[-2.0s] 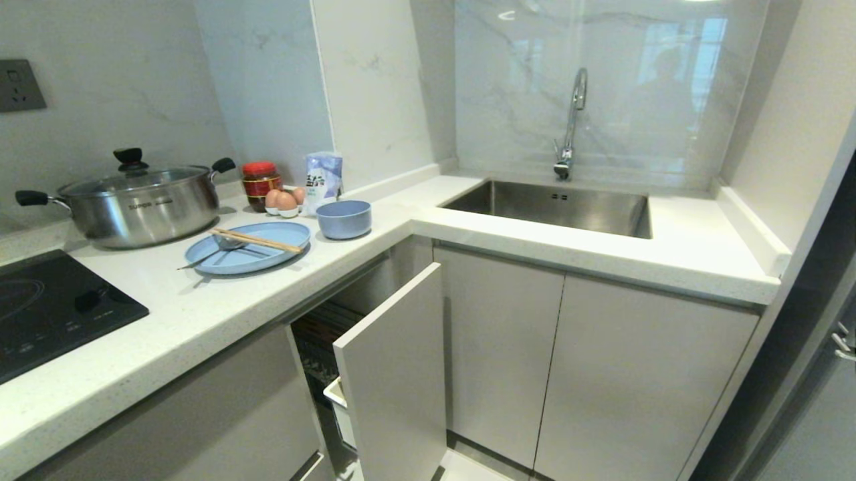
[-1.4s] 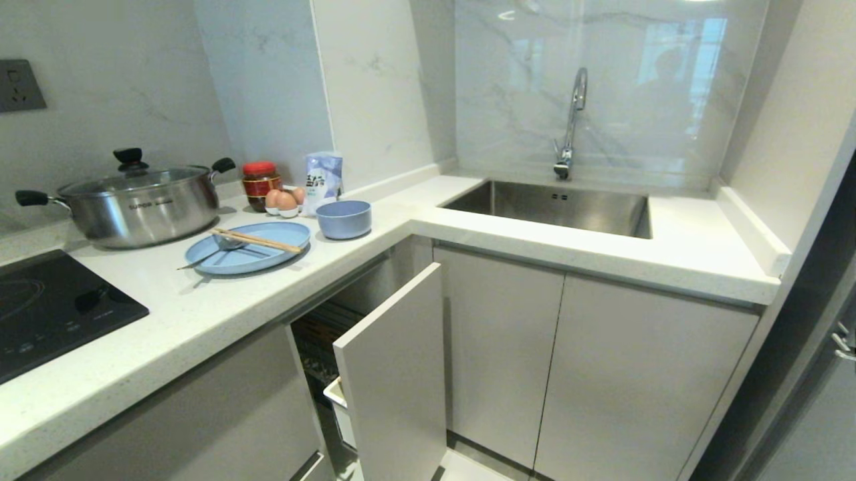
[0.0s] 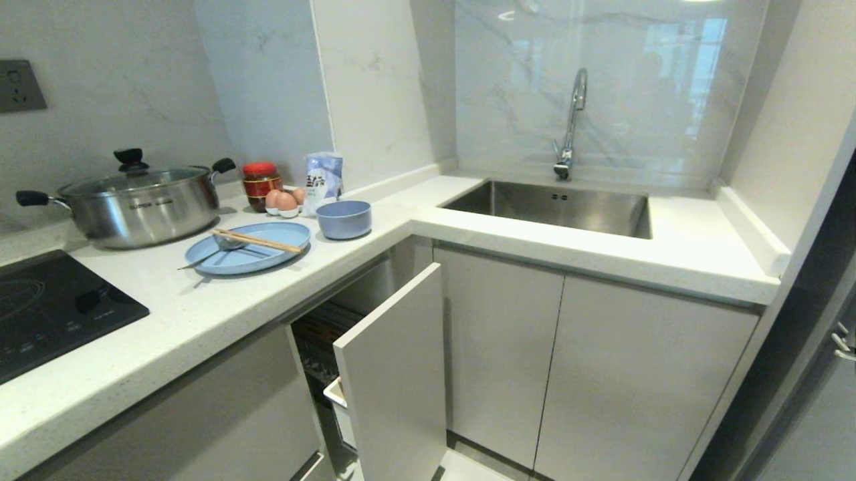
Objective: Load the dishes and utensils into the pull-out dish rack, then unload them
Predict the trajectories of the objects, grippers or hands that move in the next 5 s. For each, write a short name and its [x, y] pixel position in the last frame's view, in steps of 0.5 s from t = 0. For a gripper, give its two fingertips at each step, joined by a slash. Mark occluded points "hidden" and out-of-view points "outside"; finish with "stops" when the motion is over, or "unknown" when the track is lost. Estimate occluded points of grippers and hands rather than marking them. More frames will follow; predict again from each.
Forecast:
pull-out dish rack drawer: [374, 377] [374, 377] [374, 377] [374, 377] [378, 378] [387, 381] [399, 384] [414, 388] [429, 393] [436, 395] [436, 395]
robot's left gripper: outside [188, 175]/[189, 175] [308, 276]/[309, 276] [328, 318]/[329, 319] [345, 338]/[346, 338] [370, 353]/[371, 353] [407, 365]/[408, 365] [442, 375]/[443, 376] [483, 400]/[484, 400] [500, 411]/[501, 411] [463, 374]/[464, 374]

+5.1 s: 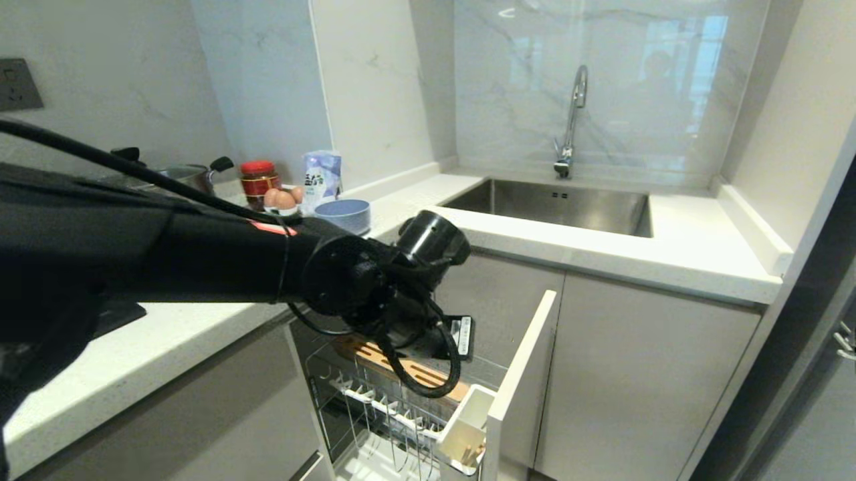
pull-out dish rack drawer: [436, 395] [436, 395] [436, 395] [436, 395] [436, 395] [436, 395] [436, 395] [436, 395] [435, 394] [432, 387] [431, 379]
wooden chopstick: hidden hidden hidden [255, 242] [255, 242] [255, 242] [255, 242] [255, 242] [251, 239] [226, 224] [192, 207]
wooden chopstick: hidden hidden hidden [258, 239] [258, 239] [258, 239] [258, 239] [258, 239] [254, 236] [230, 220] [197, 203]
robot's left gripper: [449, 354]/[450, 354] [368, 236]/[369, 236] outside outside outside outside outside outside stops

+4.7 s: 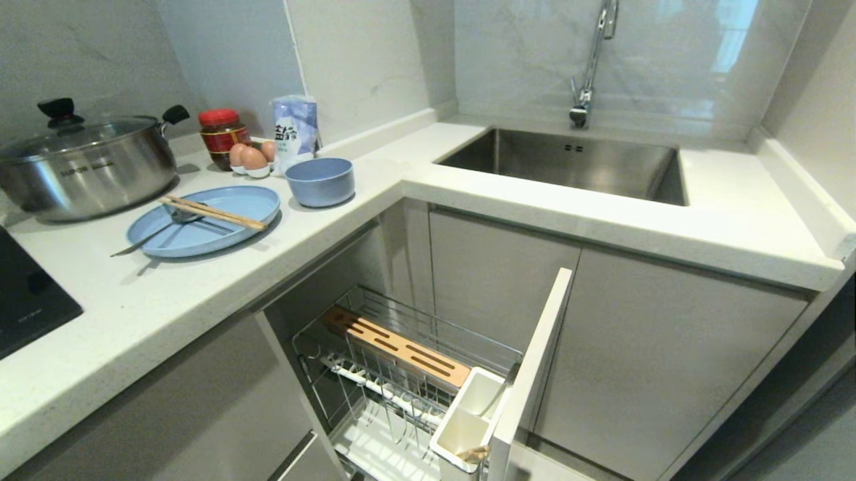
pull-out dish rack drawer: [431, 383] [431, 375] [435, 368] [438, 361] stops
wooden chopstick: [213, 216] [173, 198] [114, 183] [56, 168] [49, 166] stops
wooden chopstick: [217, 212] [178, 194] [121, 177] [64, 160] [56, 158] stops

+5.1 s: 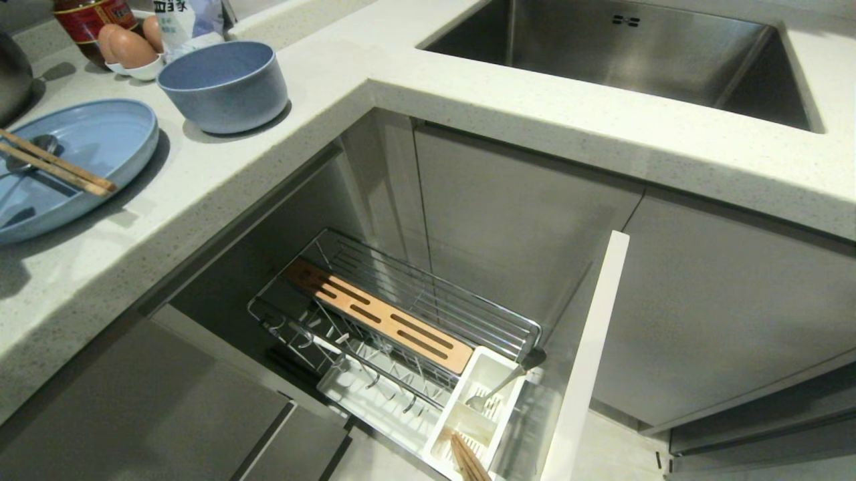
wooden chopstick: [45, 166] [45, 166] [32, 169] [13, 174] [10, 179] [6, 189] [5, 190] [9, 185] [11, 183] [16, 180] [33, 166]
robot's left gripper: outside outside/[1, 124] [19, 148]/[64, 129] outside/[86, 131] outside/[91, 117] outside/[75, 112] outside/[81, 122] outside/[106, 127] [2, 191]/[124, 136] [13, 193]/[133, 141] [38, 186]/[116, 153]

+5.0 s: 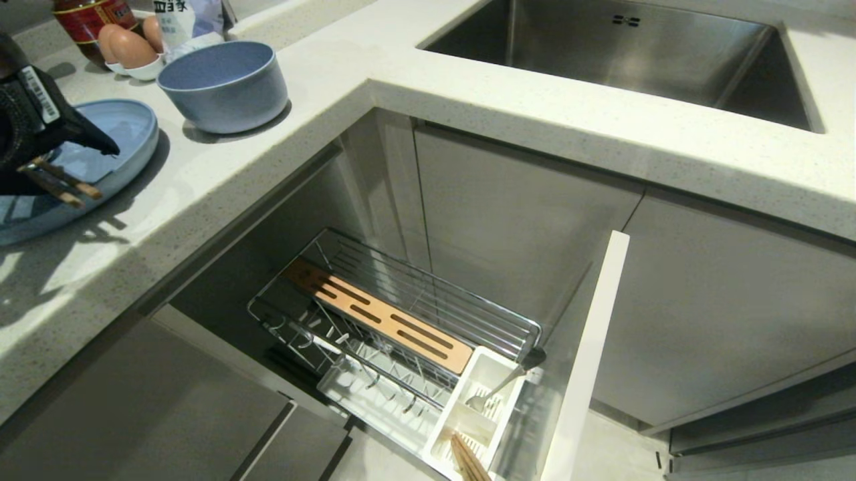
wooden chopstick: [33, 166] [44, 149] [17, 126] [69, 156] [120, 187] [226, 326] [339, 424] [398, 464] [420, 465] [428, 458] [433, 456]
wooden chopstick: [44, 163] [64, 150] [64, 151] [64, 151] [64, 151] [64, 151] hidden [64, 151] stops
robot's left gripper: [38, 186]/[116, 153] [76, 172]/[85, 168] [41, 141]/[49, 137] outside/[5, 45] [146, 214]/[151, 210] [199, 406]/[205, 410] outside outside outside outside [411, 478]/outside

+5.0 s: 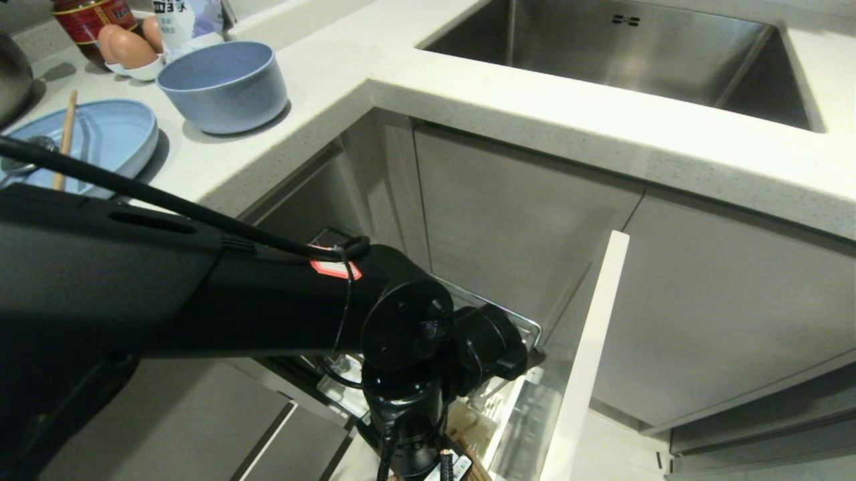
robot's left gripper: [411, 478]/outside [424, 479]/outside [418, 467]/outside [402, 446]/outside [385, 410]/[431, 448] [348, 333]/[349, 333] [170, 107]/[171, 107] outside outside outside/[61, 132] outside/[102, 148]

